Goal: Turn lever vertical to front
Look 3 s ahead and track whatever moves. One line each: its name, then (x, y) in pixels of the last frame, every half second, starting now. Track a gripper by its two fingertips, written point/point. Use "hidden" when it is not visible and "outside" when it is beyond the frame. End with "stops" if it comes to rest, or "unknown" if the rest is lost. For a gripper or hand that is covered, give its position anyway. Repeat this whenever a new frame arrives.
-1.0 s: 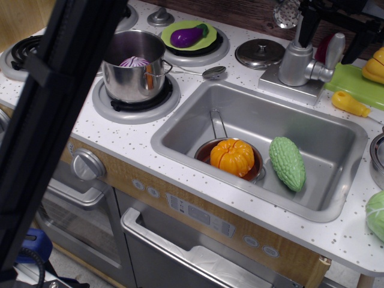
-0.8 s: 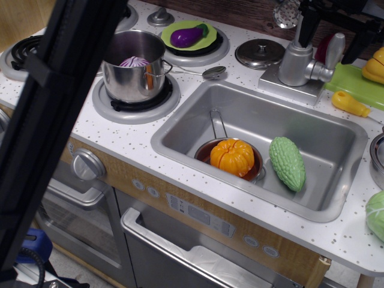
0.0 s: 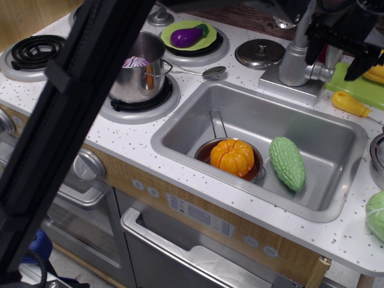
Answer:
silver faucet lever: (332, 57) (332, 57) (332, 57) (331, 59) (328, 66) (325, 73) (322, 83)
black robot gripper: (309, 64)/(347, 80) (316, 46)/(354, 60) (313, 43)/(350, 57) (318, 49)/(345, 57) (319, 61)/(340, 67) (314, 76)/(336, 81) (310, 91)/(331, 95)

